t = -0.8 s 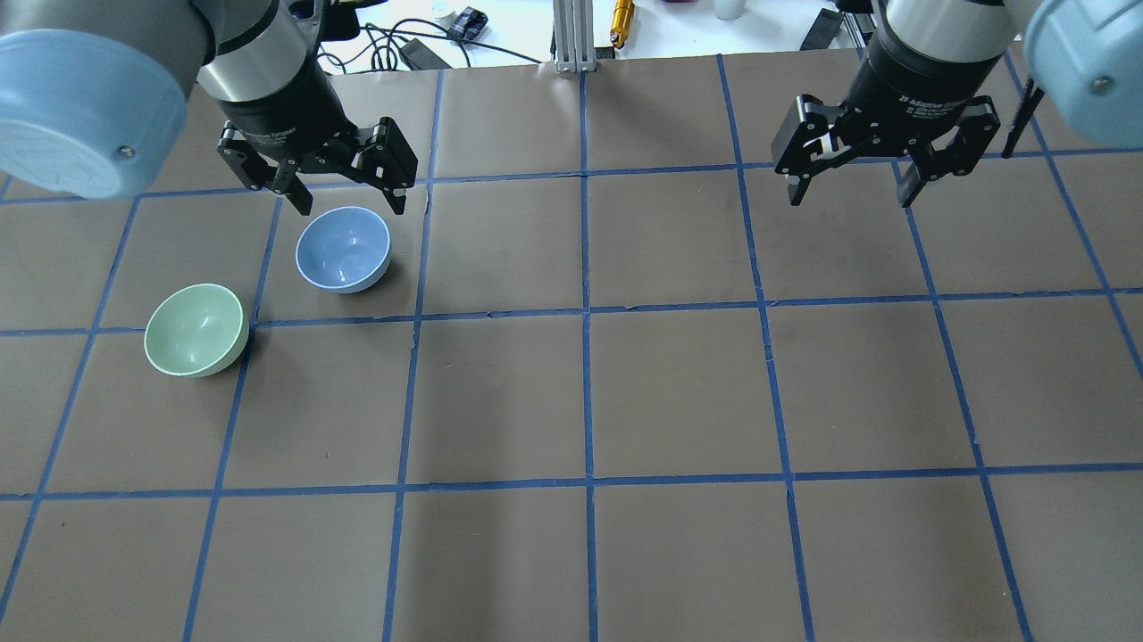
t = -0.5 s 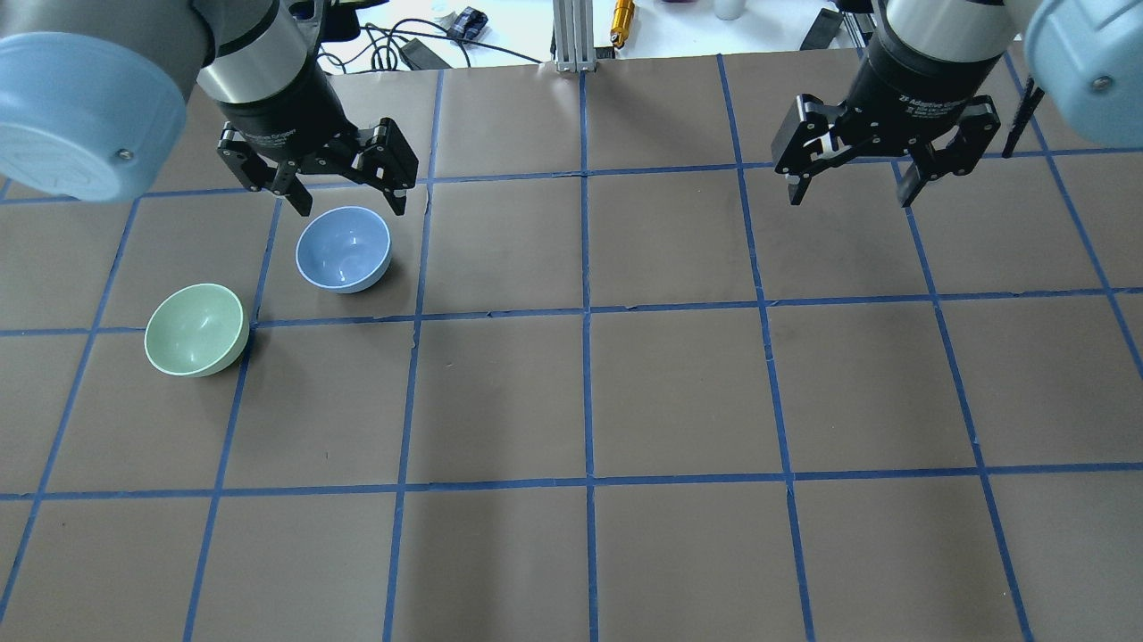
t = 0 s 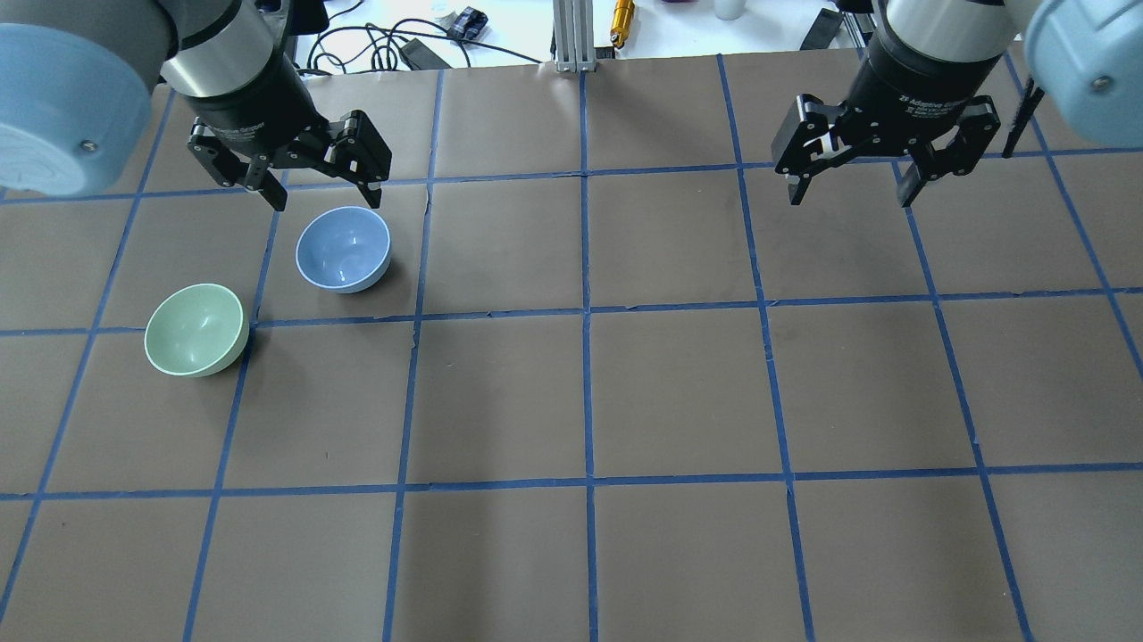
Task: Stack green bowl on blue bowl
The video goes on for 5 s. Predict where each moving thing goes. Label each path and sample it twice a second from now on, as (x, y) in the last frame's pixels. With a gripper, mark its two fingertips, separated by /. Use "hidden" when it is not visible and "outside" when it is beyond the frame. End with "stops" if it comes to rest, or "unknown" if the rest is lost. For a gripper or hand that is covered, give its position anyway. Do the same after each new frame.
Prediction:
green bowl: (196, 330) (196, 330) (196, 330) (196, 330) (196, 330) (196, 330) (196, 330) (199, 330) (197, 330) (192, 284) (257, 239)
robot's left gripper: (290, 204)/(377, 201) (274, 203)/(362, 199) (195, 202)/(279, 200) (101, 255)/(175, 249) (92, 294)/(157, 290) (99, 320)/(161, 316) (119, 334)/(173, 331) (138, 340)/(171, 339) (151, 334)/(154, 334) (128, 278)/(131, 278) (219, 237)/(222, 236)

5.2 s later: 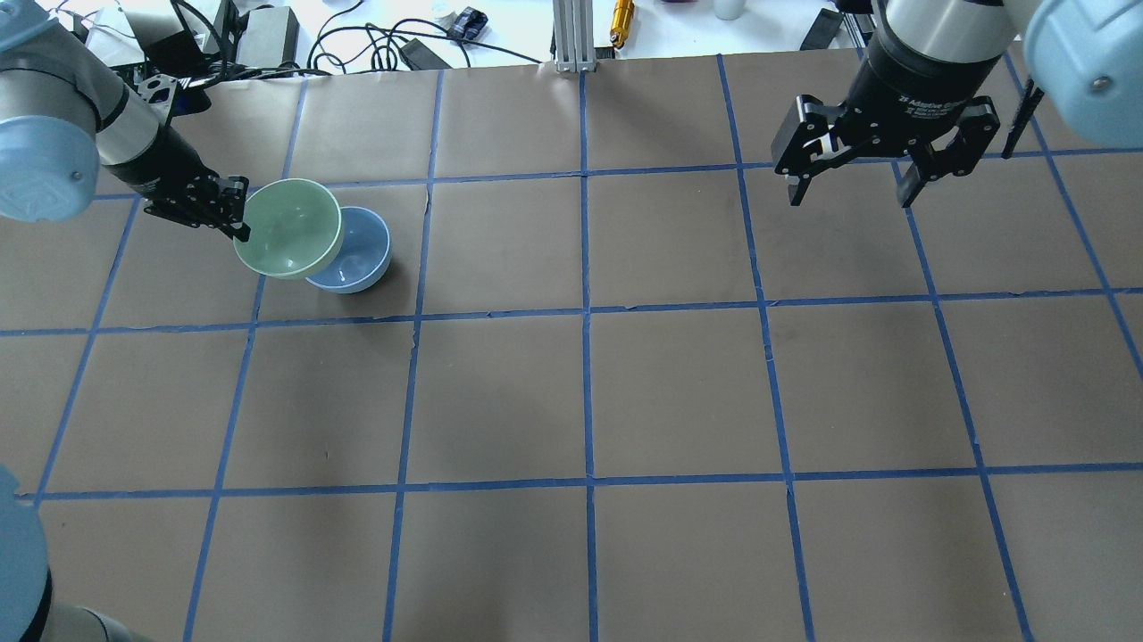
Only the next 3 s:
green bowl: (289, 228) (306, 221) (320, 218) (334, 230) (338, 241) stops
robot's left gripper: (241, 235)/(244, 234) (257, 225)/(260, 225) (279, 227)/(282, 226) (291, 244)/(294, 243) (282, 247)/(298, 244) (254, 221)/(310, 216) (257, 198)/(338, 194)

